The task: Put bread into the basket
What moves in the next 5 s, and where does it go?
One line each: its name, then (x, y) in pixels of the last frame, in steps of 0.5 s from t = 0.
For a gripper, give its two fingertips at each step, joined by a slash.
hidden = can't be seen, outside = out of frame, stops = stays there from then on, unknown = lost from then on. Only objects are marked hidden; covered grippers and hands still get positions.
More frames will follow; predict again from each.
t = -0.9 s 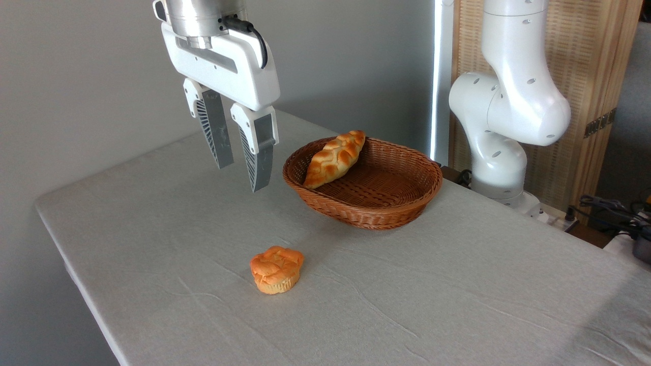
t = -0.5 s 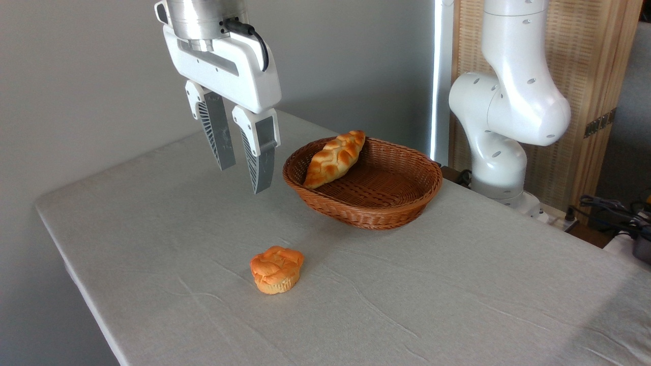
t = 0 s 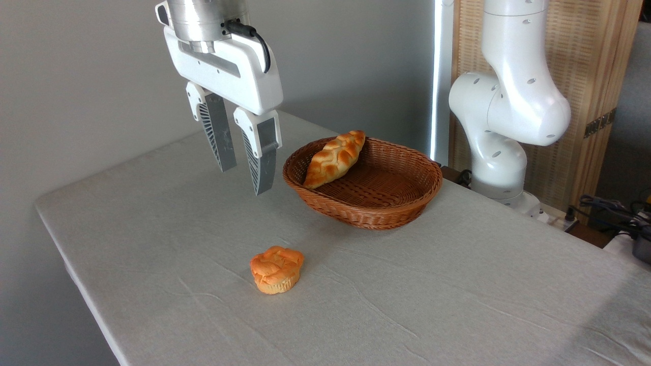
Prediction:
orange muffin-shaped bread: (277, 269) (277, 269) (277, 269) (277, 269) (277, 269) (271, 266) (267, 266) (281, 230) (320, 137) (361, 153) (372, 185)
white gripper with grey fingers: (229, 169)/(263, 191) (233, 181)/(266, 204) (237, 193)/(269, 217) (250, 209)/(278, 232) (269, 243)/(285, 266) (269, 260)/(277, 284) (267, 263)/(272, 280) (280, 227)/(284, 239) (318, 134)/(323, 141) (360, 151)/(366, 158) (364, 159)/(376, 175)

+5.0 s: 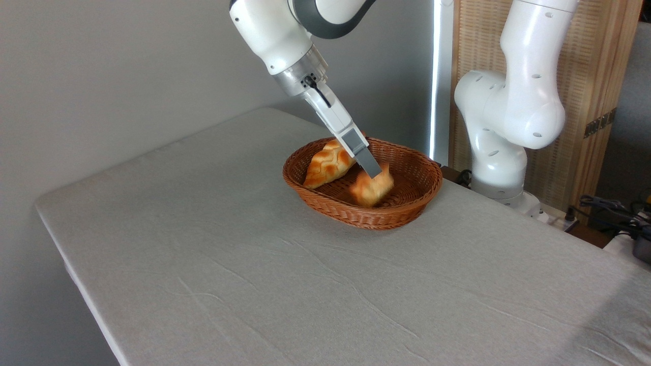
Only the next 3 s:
orange muffin-shaped bread: (372, 185) (394, 189) (404, 190) stops
white gripper with grey fingers: (364, 159)/(376, 175) (322, 142)/(339, 160) (264, 160)/(290, 186) (245, 163)/(274, 191) (224, 164)/(256, 190) stops

